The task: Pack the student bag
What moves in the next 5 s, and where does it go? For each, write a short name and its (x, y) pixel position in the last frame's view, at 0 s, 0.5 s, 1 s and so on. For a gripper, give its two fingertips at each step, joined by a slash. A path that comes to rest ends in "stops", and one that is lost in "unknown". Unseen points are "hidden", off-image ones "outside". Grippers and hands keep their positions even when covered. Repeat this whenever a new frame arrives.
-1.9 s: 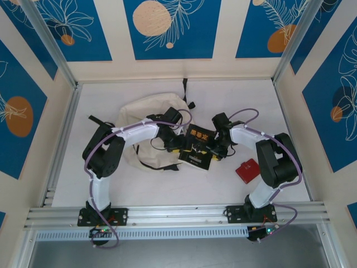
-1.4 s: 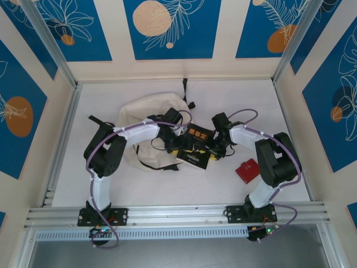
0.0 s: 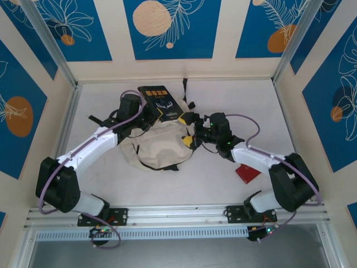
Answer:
black book with orange title: (161, 103) (166, 106) (172, 109) (178, 112) (211, 111) (221, 118) (221, 121) (221, 122) (211, 127) (197, 132) (186, 135)
cream backpack: (157, 131) (157, 131) (157, 131) (157, 131) (157, 131) (157, 131) (157, 131) (158, 131) (160, 130) (162, 129) (163, 128)
robot's left gripper: (160, 115)/(161, 114) (158, 123)/(159, 122) (157, 126)/(158, 124) (147, 131)/(158, 121) (159, 140)/(174, 140) (160, 155)/(175, 158) (165, 156)/(170, 157) (164, 149)/(164, 149) (170, 115)/(170, 115) (175, 111)/(175, 111) (176, 109)/(176, 109)
robot's right gripper: (179, 119)/(183, 136) (166, 115)/(167, 133) (168, 120)/(169, 127) (185, 117)/(186, 119) (221, 119)/(222, 121) (226, 126)/(227, 128) (226, 127)/(227, 129) (226, 128)/(228, 130) (230, 135)/(231, 137) (212, 139)/(213, 141) (197, 134)/(198, 136)

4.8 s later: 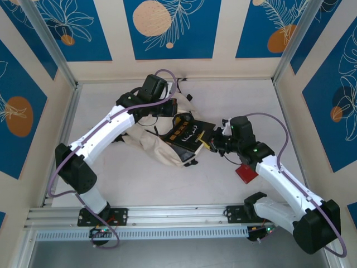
black book with orange title: (189, 135) (182, 135) (175, 135) hidden hidden hidden hidden hidden hidden hidden hidden
robot's left gripper: (176, 109)/(176, 109) (176, 109)/(176, 109) (176, 110)/(176, 110) (175, 109)/(175, 109) (173, 109)/(173, 109) (150, 119)/(163, 115) (120, 139)/(138, 130) (113, 142)/(130, 131) (113, 142)/(130, 132) (114, 142)/(130, 132) (122, 147)/(135, 137)
robot's right gripper: (200, 137)/(201, 139) (189, 134)/(190, 136) (186, 138)/(187, 140) (169, 127)/(170, 129) (171, 131)/(178, 139) (198, 153)/(208, 160) (165, 145)/(177, 146) (152, 153)/(160, 153) (155, 150)/(162, 150) (156, 151)/(159, 151) (156, 146)/(156, 146)

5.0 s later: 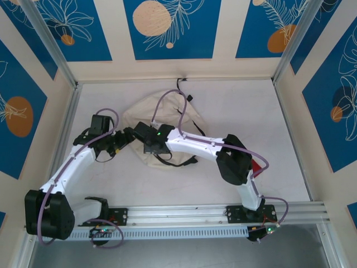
robot's left gripper: (122, 147)/(135, 137) (137, 151)/(145, 142) (144, 151)/(148, 147) (145, 149)/(145, 148) (145, 148)/(145, 148) (145, 147)/(145, 147) (137, 146)/(144, 140) (139, 153)/(146, 146) (138, 158)/(145, 150) (134, 161)/(141, 153) (142, 155)/(143, 154)
robot's right gripper: (156, 147)/(156, 147) (154, 149)/(154, 149) (154, 152)/(154, 152) (164, 157)/(164, 157) (180, 160)/(180, 160) (186, 157)/(187, 157) (163, 152)/(164, 152) (152, 153)/(152, 153) (155, 152)/(156, 152) (157, 150)/(157, 150) (160, 152)/(160, 152)

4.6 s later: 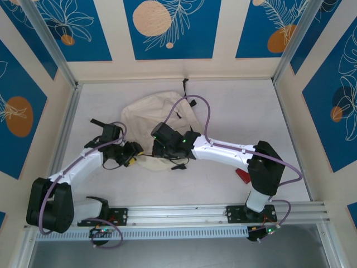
cream backpack: (161, 131) (161, 131) (161, 131) (159, 130) (154, 129) (150, 128) stops
robot's left gripper: (136, 159)/(142, 153) (142, 155)/(142, 155) (142, 154)/(142, 154) (136, 152)/(136, 152) (120, 145)/(122, 144) (108, 150)/(118, 140) (119, 156)/(127, 145) (124, 151)/(124, 150) (122, 152)/(122, 151) (122, 151)/(122, 151) (116, 148)/(125, 140)
robot's right gripper: (157, 150)/(157, 150) (165, 154)/(166, 154) (188, 155)/(188, 155) (192, 147)/(193, 147) (173, 147)/(173, 147) (138, 145)/(138, 145) (138, 147)/(138, 147) (149, 153)/(150, 153) (166, 153)/(166, 153) (171, 147)/(172, 147) (176, 142)/(176, 142)

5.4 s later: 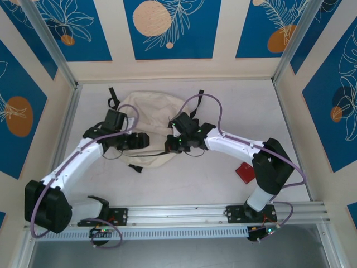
robot's left gripper: (135, 145)/(148, 143) (150, 157)/(161, 161) (153, 160)/(155, 161) (153, 160)/(153, 160) (153, 158)/(153, 158) (151, 156)/(160, 160) (159, 151)/(166, 154) (162, 153)/(162, 154) (161, 153)/(162, 153) (161, 153)/(162, 154) (155, 145)/(170, 151)
robot's right gripper: (167, 149)/(167, 149) (172, 148)/(172, 148) (174, 147)/(174, 147) (180, 141)/(180, 141) (181, 136)/(182, 136) (174, 133)/(174, 133) (173, 135)/(173, 135) (180, 137)/(180, 137) (181, 129)/(181, 130) (184, 127)/(184, 127) (197, 128)/(197, 128)

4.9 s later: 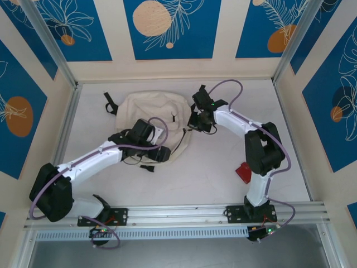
cream backpack: (153, 128) (164, 130) (166, 131) (168, 133) (171, 137) (174, 140) stops
robot's left gripper: (155, 150)/(168, 155) (146, 138)/(165, 142) (148, 133)/(167, 136) (152, 131)/(171, 133) (164, 131)/(179, 132) (187, 130)/(200, 132) (193, 129)/(201, 132) (195, 131)/(195, 131) (194, 125)/(194, 125) (191, 129)/(192, 129) (192, 126)/(192, 126)
robot's right gripper: (194, 128)/(194, 128) (208, 129)/(208, 129) (203, 134)/(214, 141) (195, 149)/(199, 151) (201, 159)/(204, 161) (212, 147)/(225, 156) (221, 146)/(233, 156) (221, 147)/(232, 157) (216, 149)/(227, 158) (205, 134)/(211, 140) (196, 132)/(200, 137)

